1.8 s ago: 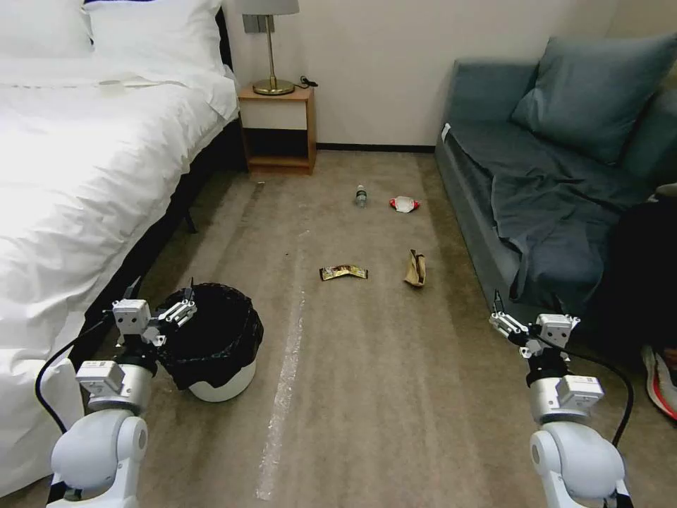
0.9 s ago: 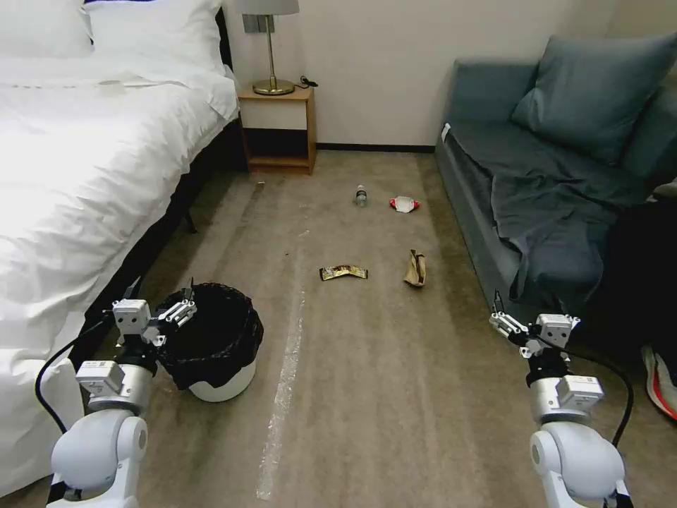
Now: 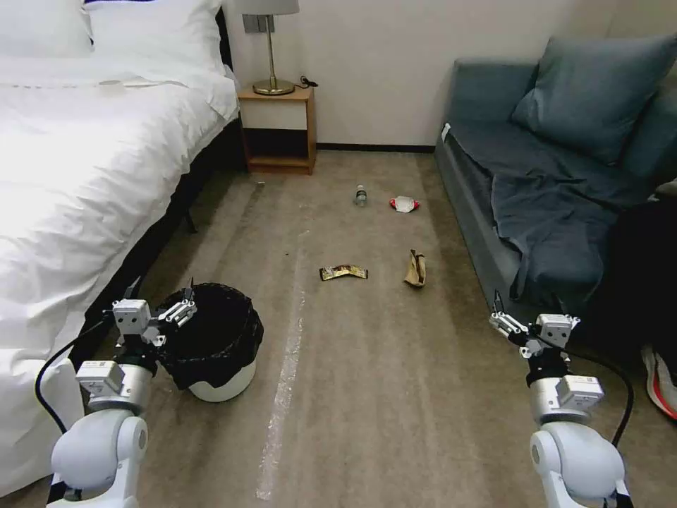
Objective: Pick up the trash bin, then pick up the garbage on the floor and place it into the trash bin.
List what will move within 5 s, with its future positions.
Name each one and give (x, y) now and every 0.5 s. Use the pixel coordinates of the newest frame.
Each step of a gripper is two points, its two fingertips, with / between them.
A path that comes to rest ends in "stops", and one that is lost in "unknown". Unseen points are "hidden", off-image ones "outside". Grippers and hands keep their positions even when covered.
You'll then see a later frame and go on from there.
white trash bin with black liner: (206, 342) (206, 342) (206, 342) (206, 342) (206, 342) (207, 343) (208, 344) (207, 346) (200, 348) (198, 327) (197, 313)
robot's left gripper: (141, 282)/(192, 282) (111, 301)/(165, 296) (137, 284)/(187, 286) (104, 315)/(157, 305) (117, 341)/(160, 319) (129, 356)/(166, 333) (149, 352)/(166, 340) (157, 349)/(159, 347) (148, 340)/(151, 338) (141, 310)/(144, 309) (143, 292)/(147, 291)
robot's right gripper: (554, 295)/(498, 292) (615, 311)/(553, 304) (562, 305)/(508, 302) (551, 300)/(497, 299) (547, 303)/(493, 301) (541, 304)/(488, 303) (536, 304)/(483, 303) (536, 303)/(483, 302) (537, 301)/(483, 300) (529, 294)/(475, 294) (525, 292)/(472, 293)

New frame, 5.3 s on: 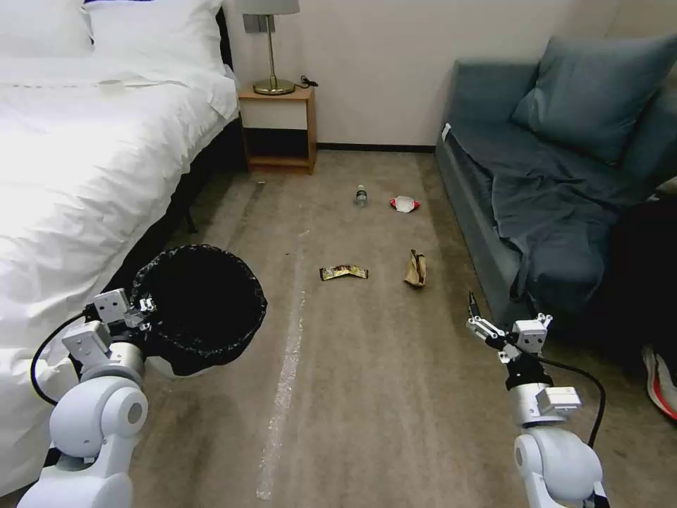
brown paper bag: (416, 269) (416, 269) (418, 273) (418, 280) (421, 290) (425, 300) (429, 315) (435, 330) (441, 352) (447, 374) (451, 380)
gold snack wrapper: (344, 272) (344, 272) (345, 276) (344, 284) (344, 293) (345, 303) (347, 317) (347, 332) (349, 352) (350, 373) (352, 378)
robot's right gripper: (525, 292)/(472, 295) (527, 295)/(474, 297) (528, 297)/(475, 299) (528, 297)/(475, 299) (529, 297)/(475, 299) (529, 296)/(475, 298) (528, 296)/(475, 298) (530, 297)/(476, 299) (530, 297)/(477, 300) (525, 299)/(473, 302) (507, 299)/(457, 303)

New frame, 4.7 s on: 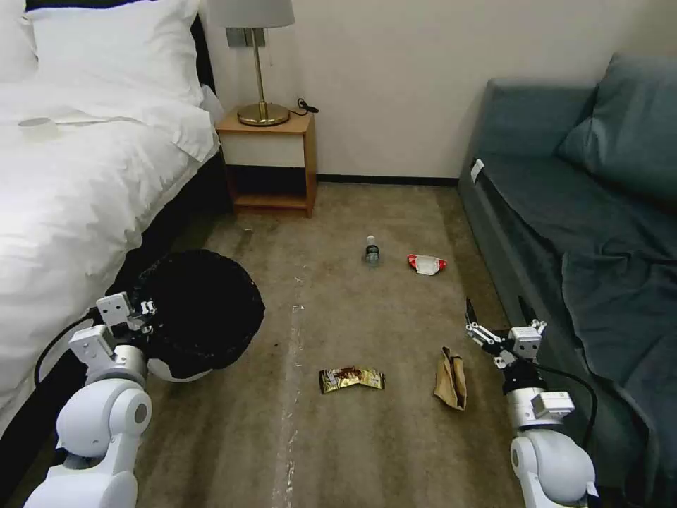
white trash bin with black liner: (198, 315) (209, 316) (214, 314) (218, 315) (220, 316) (225, 316) (230, 316) (237, 316) (244, 318) (253, 318) (256, 319)
brown paper bag: (451, 380) (451, 380) (451, 380) (451, 380) (451, 380) (453, 380) (457, 379) (440, 347) (399, 301) (309, 285) (267, 294)
robot's left gripper: (144, 294)/(147, 293) (156, 295)/(159, 294) (164, 292)/(167, 291) (163, 294)/(166, 293) (168, 295)/(171, 294) (180, 291)/(183, 291) (182, 291)/(185, 290) (187, 293)/(190, 292) (197, 295)/(200, 294) (206, 296)/(209, 296) (215, 299)/(217, 298)
robot's right gripper: (521, 299)/(470, 302) (497, 307)/(451, 307) (473, 331)/(436, 327) (467, 361)/(433, 355) (469, 380)/(435, 375) (468, 381)/(446, 377) (463, 378)/(461, 377) (459, 366)/(459, 366) (394, 283)/(394, 283) (292, 269)/(292, 269) (274, 284)/(271, 286)

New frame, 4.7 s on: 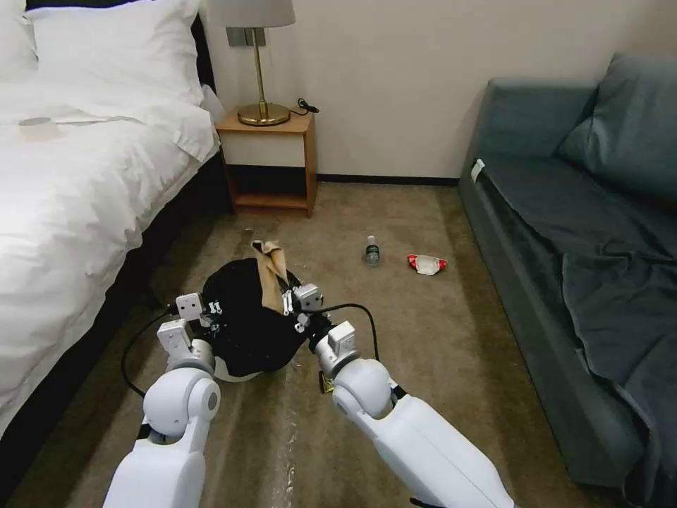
white trash bin with black liner: (256, 319) (256, 319) (257, 319) (257, 320) (257, 321) (261, 321) (265, 321) stops
brown paper bag: (273, 278) (263, 305) (254, 332) (250, 343) (250, 344) (253, 344) (257, 345) stops
robot's left gripper: (211, 296)/(214, 296) (216, 298)/(219, 298) (213, 298)/(216, 297) (208, 297)/(210, 297) (211, 298)/(213, 298) (214, 301)/(217, 301) (222, 300)/(224, 299) stops
robot's right gripper: (278, 277)/(278, 278) (276, 283)/(264, 290) (323, 254)/(286, 265) (377, 272)/(344, 287) (358, 314)/(333, 339) (342, 343)/(329, 376) (355, 355)/(345, 389) (358, 356)/(347, 386) (353, 369)/(348, 380) (354, 376)/(354, 376) (351, 366)/(351, 366)

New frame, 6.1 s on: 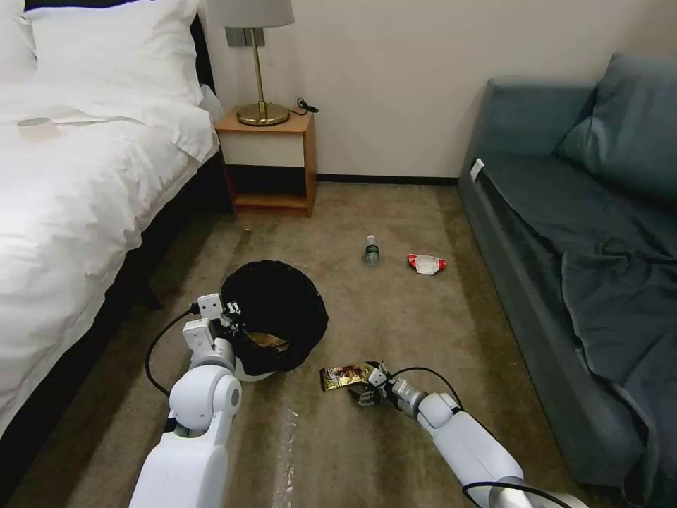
white trash bin with black liner: (273, 319) (272, 319) (271, 319) (271, 319) (271, 319) (274, 318) (278, 318) (283, 318) stops
brown paper bag: (264, 342) (263, 342) (262, 342) (262, 342) (262, 342) (265, 341) (269, 340) (275, 340) stops
gold snack wrapper: (352, 376) (352, 375) (352, 374) (350, 373) (351, 373) (360, 329) (371, 276) (327, 240) (284, 268) (274, 284) (271, 291)
robot's left gripper: (228, 296)/(230, 296) (227, 297)/(230, 296) (225, 297)/(228, 296) (225, 296)/(228, 295) (226, 297)/(228, 296) (226, 297)/(229, 296) (234, 293)/(236, 292) (240, 295)/(242, 295) stops
robot's right gripper: (369, 363)/(351, 390) (368, 359)/(349, 385) (365, 358)/(347, 384) (362, 364)/(353, 375) (359, 368)/(359, 368) (374, 340)/(374, 340) (403, 278)/(403, 278) (334, 241)/(334, 241) (300, 273)/(300, 273) (294, 285)/(284, 289) (307, 280)/(277, 293)

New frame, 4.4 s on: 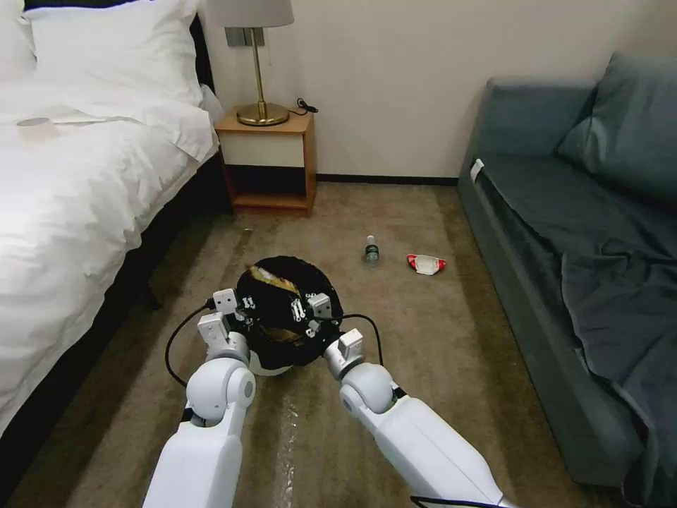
white trash bin with black liner: (288, 314) (288, 314) (281, 315) (280, 314) (279, 315) (276, 313) stops
brown paper bag: (279, 335) (279, 335) (273, 338) (272, 337) (270, 337) (267, 336) (269, 335) (266, 335) stops
gold snack wrapper: (275, 282) (269, 293) (282, 285) (282, 319) (277, 320) (273, 319) (275, 319) (273, 319) stops
robot's left gripper: (244, 292)/(246, 292) (244, 292)/(246, 292) (239, 293)/(242, 292) (237, 292)/(240, 291) (235, 295)/(238, 294) (234, 289)/(237, 289) (238, 288)/(240, 287) (234, 288)/(236, 287) stops
robot's right gripper: (293, 284)/(287, 287) (303, 283)/(276, 295) (324, 267)/(288, 285) (326, 267)/(296, 294) (344, 235)/(309, 259) (455, 255)/(414, 254) (523, 284)/(475, 279) (531, 286)/(483, 282) (534, 291)/(486, 287) stops

